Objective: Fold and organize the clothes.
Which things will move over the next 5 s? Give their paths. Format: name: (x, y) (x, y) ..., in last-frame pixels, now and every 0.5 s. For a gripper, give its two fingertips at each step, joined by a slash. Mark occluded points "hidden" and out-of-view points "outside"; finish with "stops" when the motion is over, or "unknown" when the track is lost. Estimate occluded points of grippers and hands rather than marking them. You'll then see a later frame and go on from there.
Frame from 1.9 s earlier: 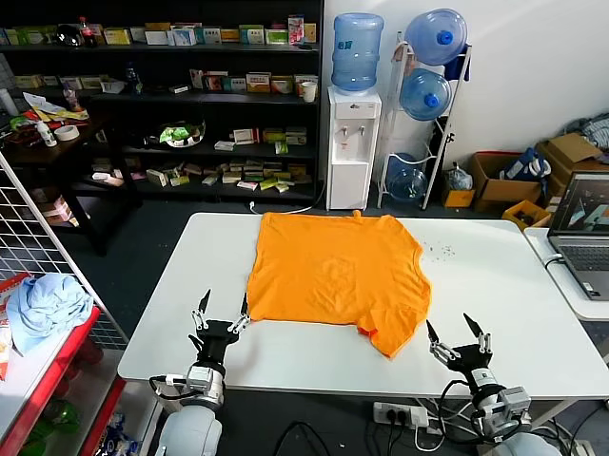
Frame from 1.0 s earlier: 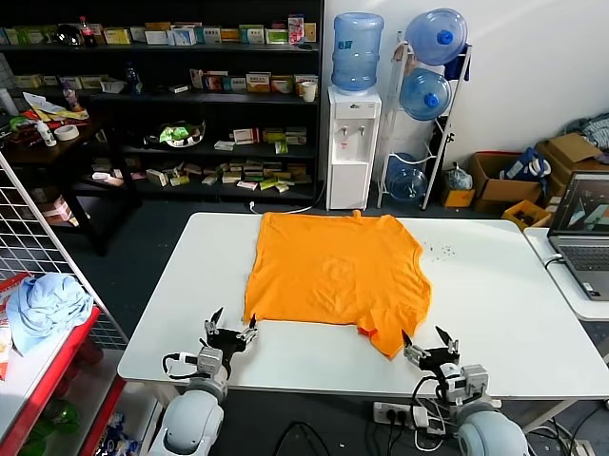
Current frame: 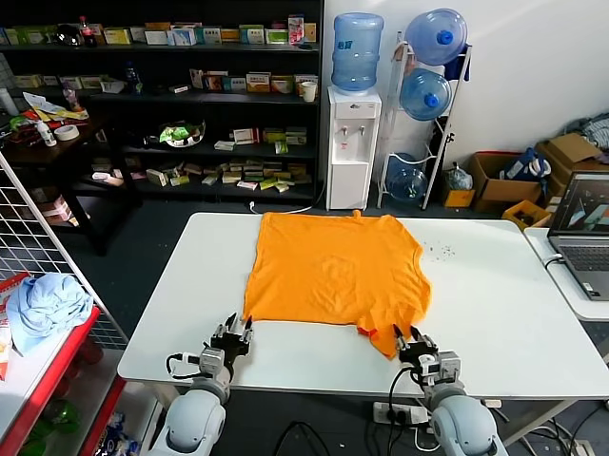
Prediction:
orange T-shirt: (343, 276) (343, 276) (350, 290) (357, 302) (357, 293) (355, 285) (354, 281) (355, 281) (355, 281) (359, 283) (364, 285)
robot's left gripper: (233, 314)/(250, 316) (245, 317)/(247, 317) (241, 324)/(243, 325) (242, 339)/(244, 340) (252, 315)/(255, 316) (254, 298)/(256, 298) (253, 294)/(262, 297) (245, 305)/(274, 310) (248, 315)/(280, 318) (260, 323)/(276, 324) (269, 329)/(271, 329)
robot's right gripper: (408, 329)/(397, 330) (408, 333)/(405, 334) (431, 349)/(428, 349) (445, 356)/(442, 357) (449, 322)/(446, 323) (447, 294)/(444, 294) (444, 295)/(428, 298) (464, 314)/(430, 321) (466, 322)/(432, 328) (456, 328)/(441, 331) (455, 335)/(452, 335)

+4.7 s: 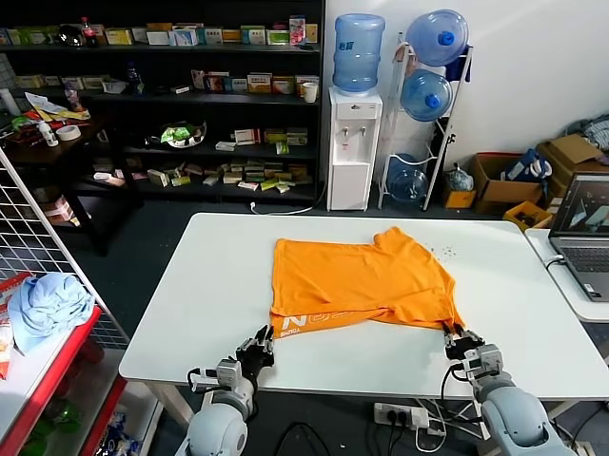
orange T-shirt: (362, 284) (365, 286) (367, 288) (367, 290) (367, 301) (367, 316) (366, 320) (365, 323) stops
robot's left gripper: (265, 326)/(273, 326) (269, 325)/(272, 326) (268, 327)/(290, 329) (275, 334)/(284, 335) (268, 337)/(270, 337) (259, 348)/(261, 349) (254, 353)/(272, 358) (253, 315)/(287, 325) (270, 276)/(301, 285) (277, 261)/(306, 268) (276, 255)/(304, 262)
robot's right gripper: (453, 331)/(446, 333) (455, 337)/(452, 338) (453, 338)/(450, 339) (453, 340)/(450, 340) (460, 350)/(457, 351) (461, 377)/(458, 378) (475, 366)/(455, 373) (481, 319)/(444, 326) (474, 284)/(441, 287) (461, 273)/(431, 275) (444, 273)/(415, 274)

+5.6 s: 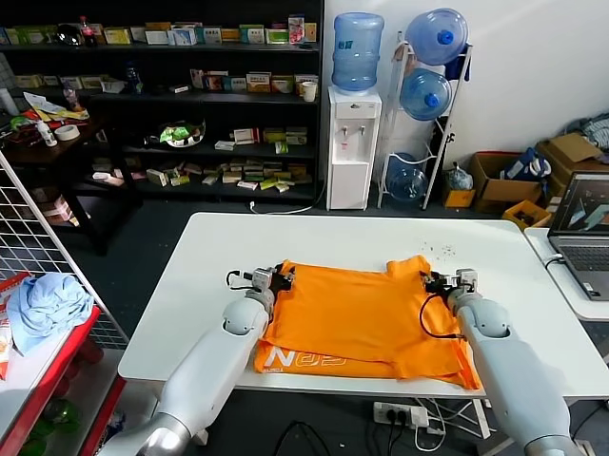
orange T-shirt: (364, 324) (364, 320) (362, 322) (360, 331) (360, 340) (360, 340) (360, 340) (345, 337) (322, 332) (300, 328) (292, 324)
robot's left gripper: (281, 265)/(295, 269) (283, 270)/(285, 271) (272, 271)/(274, 272) (262, 289)/(264, 289) (264, 326)/(270, 328) (244, 326)/(271, 331) (251, 338)/(283, 339) (264, 341)/(276, 342) (261, 335)/(263, 335) (203, 305)/(205, 305) (219, 289)/(222, 289)
robot's right gripper: (432, 277)/(422, 277) (430, 273)/(428, 274) (443, 275)/(441, 275) (452, 311)/(449, 311) (455, 334)/(445, 337) (463, 334)/(432, 343) (465, 337)/(429, 348) (464, 338)/(428, 349) (463, 339)/(427, 350) (462, 329)/(426, 339) (473, 300)/(434, 308)

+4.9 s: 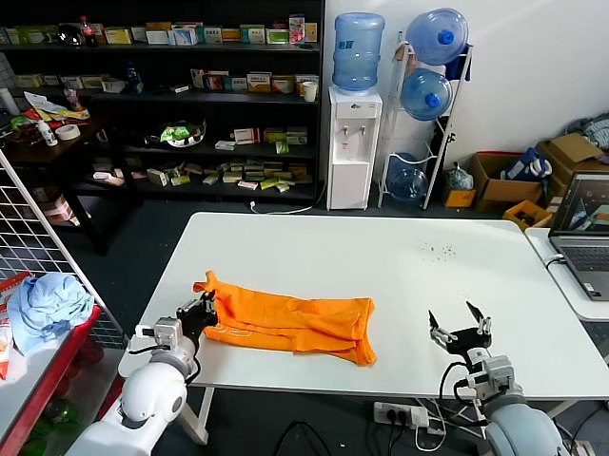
orange T-shirt: (288, 324) (308, 326) (318, 327) (328, 328) (330, 329) (330, 329) (330, 329) (328, 328) (310, 325) (234, 308) (145, 280)
robot's left gripper: (206, 288)/(209, 288) (280, 302)/(283, 303) (344, 309)/(346, 309) (361, 316)/(381, 319) (301, 302)/(335, 307) (270, 313)/(302, 316) (273, 321)/(302, 323) (286, 324)/(301, 325) (278, 318)/(281, 318) (208, 306)/(211, 306) (111, 264)/(114, 264)
robot's right gripper: (470, 304)/(432, 313) (485, 295)/(444, 301) (492, 295)/(450, 299) (488, 292)/(447, 297) (481, 291)/(441, 296) (482, 293)/(442, 298) (482, 295)/(442, 301) (479, 294)/(439, 299) (474, 293)/(435, 298) (467, 285)/(428, 291) (466, 281)/(427, 287)

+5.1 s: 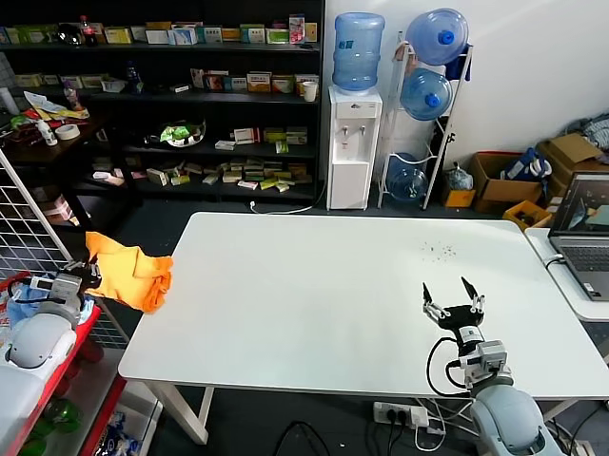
orange T-shirt: (128, 274) (113, 269) (156, 281) (200, 293) (243, 302) (287, 303) (313, 303) stops
robot's left gripper: (96, 255)/(100, 256) (91, 242)/(94, 243) (147, 268)/(150, 269) (215, 286)/(217, 287) (287, 299)/(290, 299) (345, 295)/(349, 295) (365, 279)/(387, 281) (294, 276)/(330, 282) (203, 280)/(241, 287) (191, 279)/(228, 288) unknown
robot's right gripper: (465, 280)/(426, 286) (462, 284)/(424, 289) (466, 288)/(427, 293) (471, 288)/(432, 294) (482, 289)/(441, 295) (493, 291)/(452, 296) (489, 290)/(449, 295) (483, 288)/(443, 293) (477, 284)/(438, 288) (479, 281)/(439, 284) unknown

